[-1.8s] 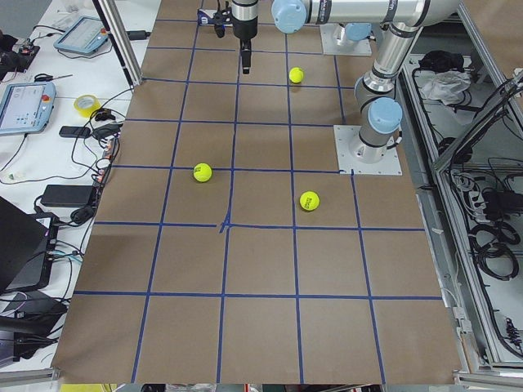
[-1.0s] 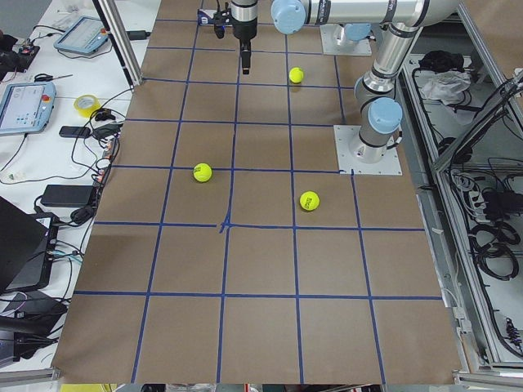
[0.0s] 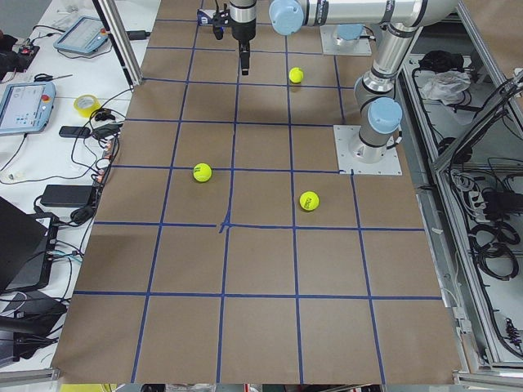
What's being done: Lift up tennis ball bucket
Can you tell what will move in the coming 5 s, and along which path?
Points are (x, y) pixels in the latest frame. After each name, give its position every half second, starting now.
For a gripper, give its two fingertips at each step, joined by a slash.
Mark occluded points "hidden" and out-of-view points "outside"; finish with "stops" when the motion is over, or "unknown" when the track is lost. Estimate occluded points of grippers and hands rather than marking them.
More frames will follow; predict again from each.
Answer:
robot's right gripper: outside (215, 3)/outside (212, 14)/(216, 4) (213, 20)/(216, 10) (214, 23)/(218, 13) stops

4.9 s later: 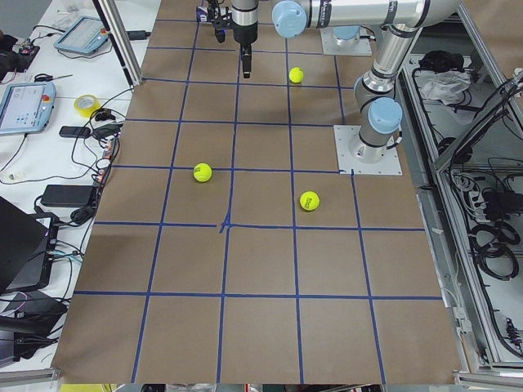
white and blue tennis ball can: (213, 15) (211, 18) (209, 25) (209, 41) (215, 59) (220, 71) (224, 84) (228, 96) stops
robot's left gripper: (247, 78)/(246, 61) (247, 78)/(245, 61) (246, 80)/(244, 63) (244, 88)/(241, 70) (242, 95)/(240, 77) stops
robot's right gripper: (215, 25)/(218, 18) (215, 24)/(215, 16) (217, 36)/(212, 28) (219, 50)/(209, 45) (226, 70)/(212, 65) (236, 94)/(220, 91) (238, 97)/(222, 95) (239, 97)/(222, 95) (238, 92)/(219, 89) (230, 75)/(212, 69) (225, 46)/(208, 38)

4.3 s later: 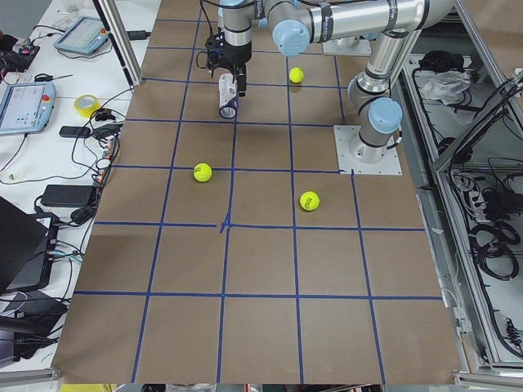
white and blue tennis ball can: (228, 96) (228, 96) (228, 96) (228, 96) (228, 96) (228, 96) (228, 96) (227, 96) (226, 95) (225, 95) (216, 94)
robot's left gripper: (242, 97)/(240, 78) (241, 98)/(239, 79) (237, 101)/(235, 81) (229, 106)/(227, 85) (224, 110)/(221, 89) (224, 111)/(222, 91) (229, 112)/(226, 92) (229, 110)/(227, 90) (229, 107)/(227, 94) (223, 101)/(222, 96) (213, 90)/(212, 89)
robot's right gripper: (233, 83)/(214, 78) (226, 57)/(208, 50) (226, 28)/(211, 20) (231, 8)/outside outside outside outside outside stops

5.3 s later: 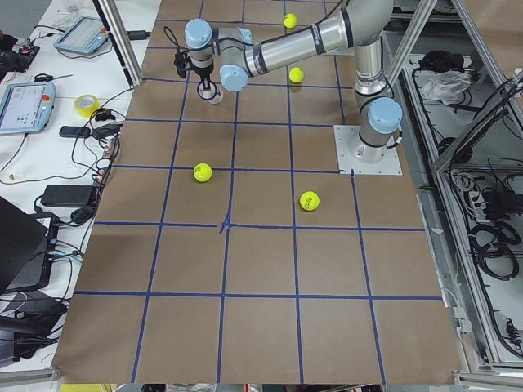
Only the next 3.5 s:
robot's left gripper: (206, 84)/(206, 84) (202, 73)/(202, 73) (203, 70)/(203, 70) (206, 72)/(206, 72) (206, 72)/(206, 62) (208, 62)/(208, 46) (206, 63)/(208, 46) (218, 73)/(220, 56)

